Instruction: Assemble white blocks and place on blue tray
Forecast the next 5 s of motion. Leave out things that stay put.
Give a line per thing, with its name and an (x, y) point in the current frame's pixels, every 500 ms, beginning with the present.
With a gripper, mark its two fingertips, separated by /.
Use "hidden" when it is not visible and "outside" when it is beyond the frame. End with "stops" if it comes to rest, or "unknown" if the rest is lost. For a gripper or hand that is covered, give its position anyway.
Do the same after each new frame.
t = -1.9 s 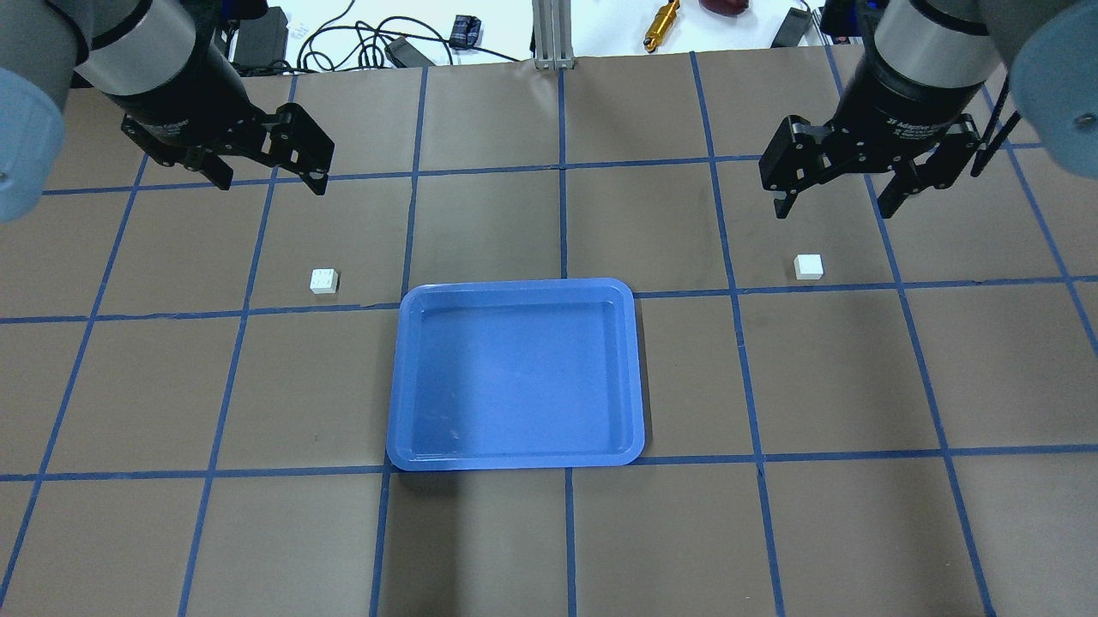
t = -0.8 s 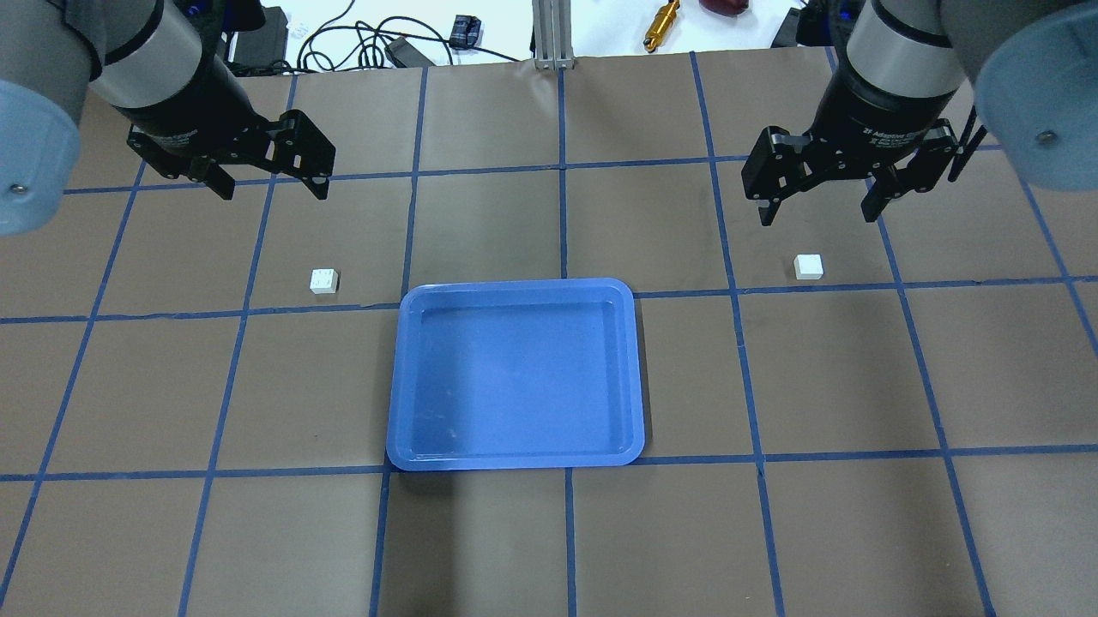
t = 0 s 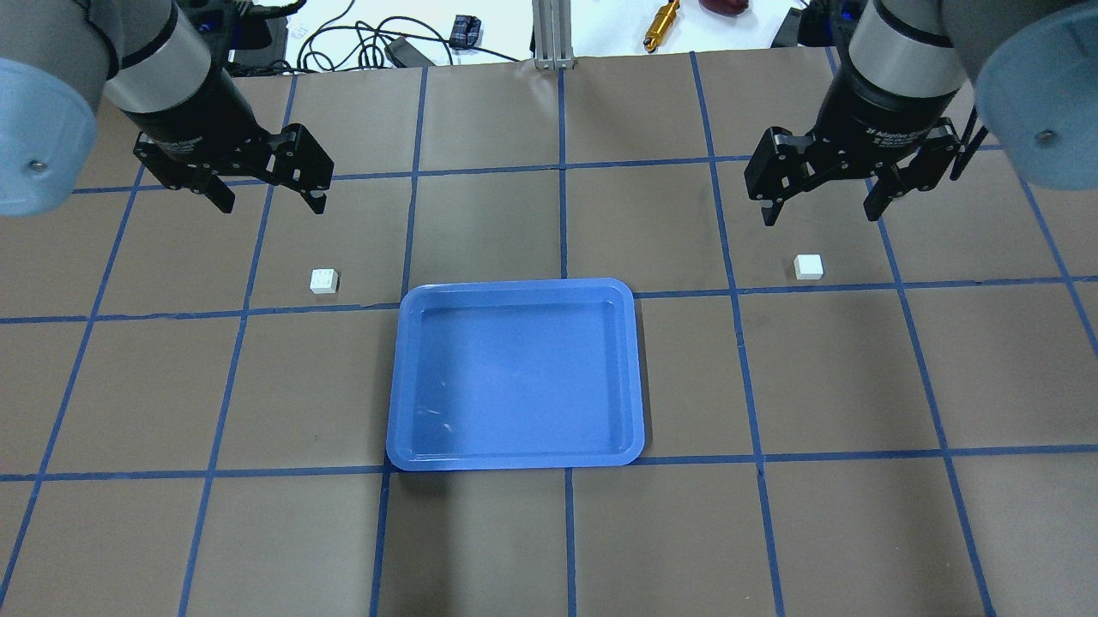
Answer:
small white block: (324, 281) (324, 281) (324, 281) (324, 281) (324, 281) (324, 281) (330, 274) (338, 265) (368, 259) (440, 287) (487, 335)
robot's left gripper: (235, 206)/(319, 206) (246, 218)/(319, 215) (271, 232)/(333, 231) (271, 263)/(328, 263) (290, 277)/(344, 271) (301, 278)/(354, 277) (309, 280)/(345, 280) (312, 271)/(333, 271) (353, 259)/(375, 258) (427, 284)/(451, 281) (478, 338)/(503, 336)
robot's right gripper: (769, 218)/(863, 215) (781, 218)/(874, 213) (854, 208)/(930, 185) (891, 190)/(932, 150) (913, 205)/(935, 159) (887, 226)/(892, 177) (873, 243)/(871, 195) (845, 246)/(845, 200) (833, 269)/(831, 226) (831, 287)/(827, 242) (833, 283)/(822, 233)

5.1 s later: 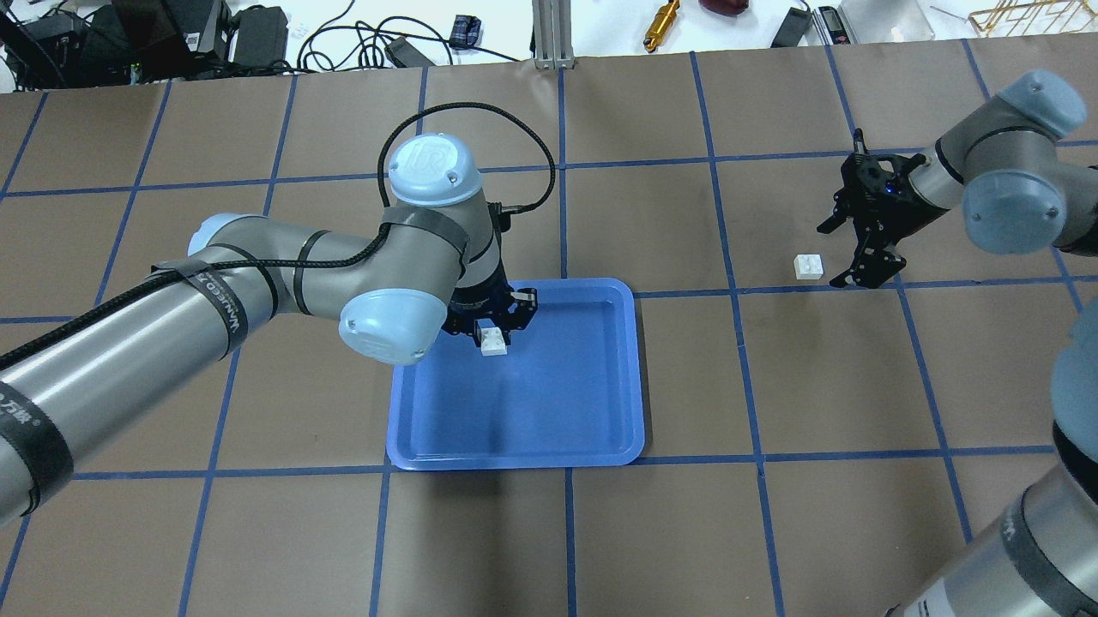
small white block: (494, 343) (501, 358) (503, 372) (512, 373) (521, 375) stops
small white block: (808, 267) (808, 267) (808, 267) (808, 265) (808, 263) (792, 250) (750, 242) (672, 251) (605, 291) (589, 329) (578, 345)
robot's left gripper: (483, 343)/(507, 342) (492, 361)/(515, 359) (493, 375)/(516, 372) (495, 378)/(518, 376) (476, 377)/(535, 371) (470, 362)/(532, 355) (466, 347)/(526, 332) (472, 360)/(515, 346) (490, 369)/(490, 369) (503, 376)/(503, 376) (506, 381)/(506, 381)
robot's right gripper: (832, 284)/(821, 234) (827, 290)/(816, 241) (819, 297)/(808, 251) (814, 294)/(807, 262) (811, 285)/(806, 264) (799, 265)/(795, 244) (746, 251)/(742, 228) (686, 260)/(682, 236) (615, 299)/(610, 276) (590, 346)/(586, 322) (579, 364)/(579, 340)

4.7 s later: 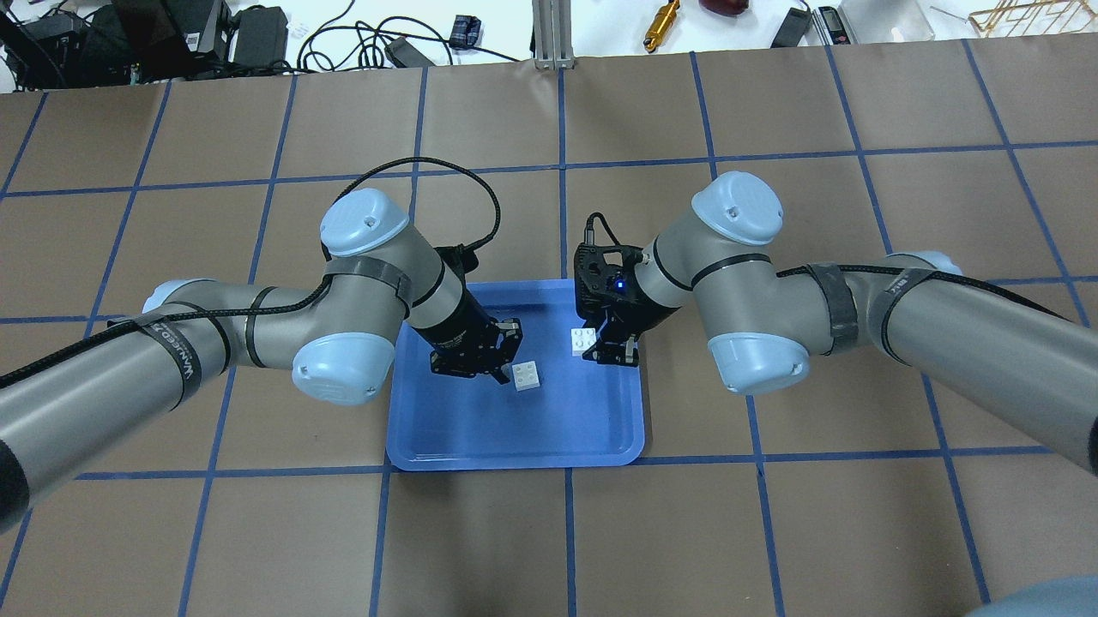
small white block: (583, 341) (575, 347) (567, 354) (560, 359) (556, 364) stops
robot's right gripper: (588, 353)/(586, 329) (576, 367)/(575, 343) (571, 367)/(570, 343) (562, 373)/(560, 350) (560, 378)/(559, 354) (559, 379)/(558, 356) (555, 384)/(553, 360) (554, 392)/(551, 357) (557, 391)/(553, 344) (560, 364)/(560, 309) (593, 302)/(610, 251)

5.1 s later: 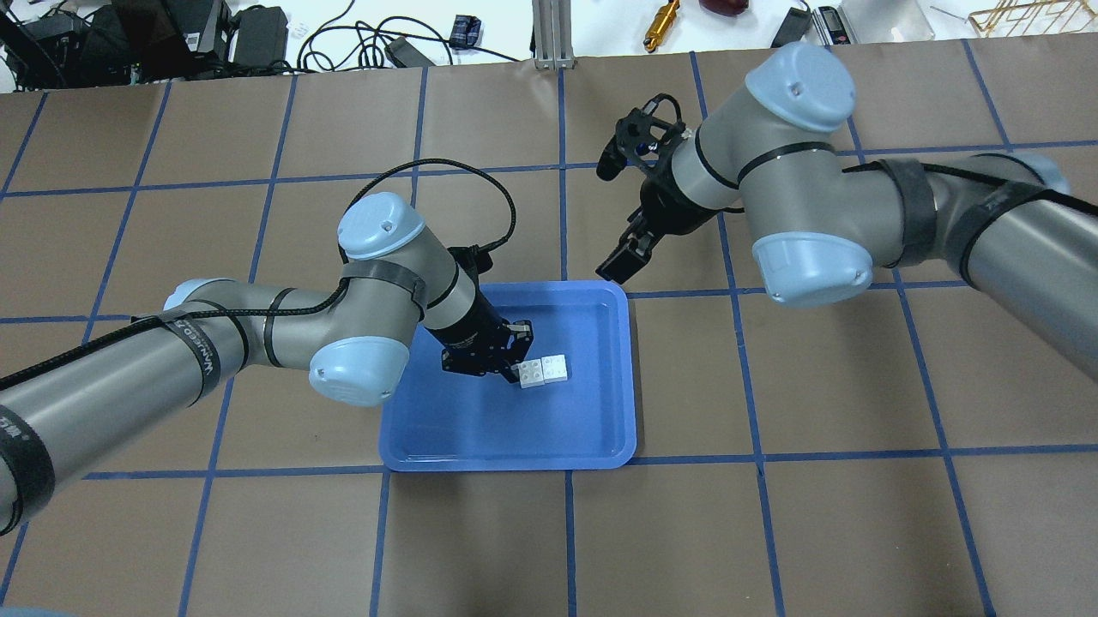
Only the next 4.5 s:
robot's left gripper: (516, 378)/(516, 378) (516, 378)/(516, 378) (517, 376)/(517, 376) (517, 373)/(517, 373) (501, 338)/(502, 337) (432, 285)/(432, 285) (319, 231)/(319, 231) (244, 213)/(279, 216) (210, 193)/(298, 198) (210, 174)/(297, 176)
robot's right gripper: (598, 288)/(620, 240) (626, 209)/(678, 180) (715, 151)/(789, 143) (785, 186)/(875, 187) (788, 189)/(884, 198) (781, 186)/(879, 194) (776, 202)/(873, 210) stops

